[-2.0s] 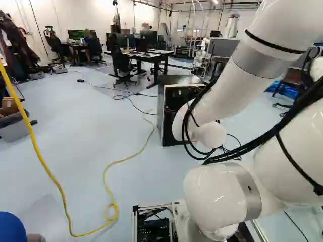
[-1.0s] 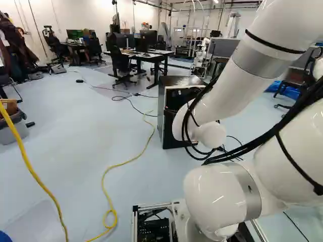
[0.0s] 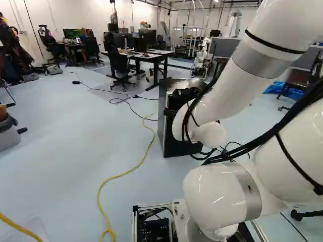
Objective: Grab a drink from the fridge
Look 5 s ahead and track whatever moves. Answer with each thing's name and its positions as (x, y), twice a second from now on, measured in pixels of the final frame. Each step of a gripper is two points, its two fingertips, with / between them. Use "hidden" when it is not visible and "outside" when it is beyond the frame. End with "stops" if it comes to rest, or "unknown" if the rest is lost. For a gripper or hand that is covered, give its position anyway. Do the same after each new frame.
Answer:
black mini fridge door: (188, 125) (190, 128) (191, 131) stops
robot's right gripper: (167, 109)/(189, 108) (167, 109)/(189, 108) (167, 109)/(189, 108) (167, 108)/(189, 107) (166, 108)/(188, 107) (164, 107)/(187, 108) (165, 108)/(187, 111) (166, 109)/(188, 114) (168, 111)/(190, 116) (167, 111)/(189, 116) (164, 112)/(185, 116)

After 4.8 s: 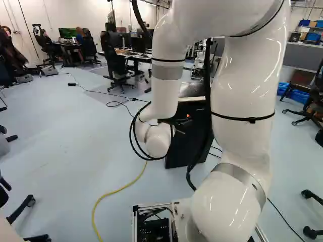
robot's right gripper: (166, 111)/(187, 116) (161, 110)/(181, 115) (160, 107)/(179, 113) (163, 105)/(181, 113) (167, 104)/(183, 114) (167, 104)/(183, 113) (169, 104)/(184, 114) (169, 107)/(185, 116) (171, 107)/(186, 117) (172, 108)/(187, 118) (174, 112)/(191, 122)

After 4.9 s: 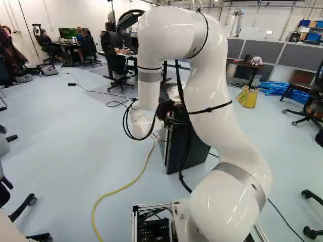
black mini fridge door: (194, 137) (196, 141) (198, 144) (200, 147) (201, 148) (204, 150) (211, 152) (218, 153) (226, 154) (232, 153) (236, 152)
clear bottle with green label: hidden hidden hidden hidden hidden hidden hidden hidden (212, 150) (220, 151) (225, 151)
robot's right gripper: (174, 111)/(190, 121) (175, 117)/(194, 126) (178, 118)/(196, 128) (183, 117)/(201, 128) (192, 119)/(210, 131) (202, 122)/(219, 138) (212, 127)/(227, 145) (222, 129)/(232, 150) (232, 129)/(237, 150) (242, 129)/(242, 149) (252, 128)/(247, 148)

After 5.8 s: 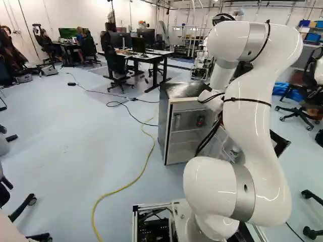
robot's right gripper: (263, 128)/(254, 146) (259, 123)/(260, 143) (249, 115)/(261, 135) (235, 110)/(254, 126) (223, 105)/(244, 117) (208, 106)/(229, 115) (194, 110)/(214, 115) (193, 112)/(213, 117) (201, 116)/(221, 123) (210, 121)/(230, 131) (219, 126)/(238, 138)

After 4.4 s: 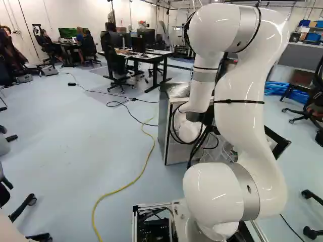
robot's right gripper: (208, 120)/(228, 129) (217, 125)/(237, 137) (219, 126)/(238, 139) (221, 126)/(240, 140) (228, 129)/(245, 144) (232, 131)/(249, 148) (234, 132)/(249, 150) (237, 130)/(250, 148) (240, 130)/(253, 148) (240, 129)/(253, 147) (241, 129)/(255, 146)

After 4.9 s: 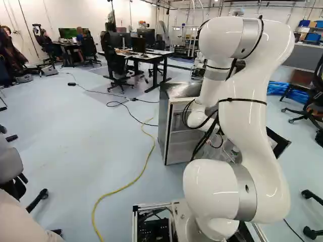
clear bottle with green label: (235, 151) (235, 151) (235, 151) (235, 151) (235, 151) (235, 151) (235, 151) (237, 151) (239, 151) (240, 151) (242, 151)
robot's right gripper: (241, 129)/(254, 146) (242, 129)/(256, 146) (243, 129)/(257, 146) (245, 130)/(257, 144) (246, 131)/(257, 143) (247, 131)/(257, 143) (248, 133)/(258, 144) (252, 135)/(262, 147) (252, 136)/(263, 148) (250, 133)/(261, 144) (255, 133)/(267, 145)

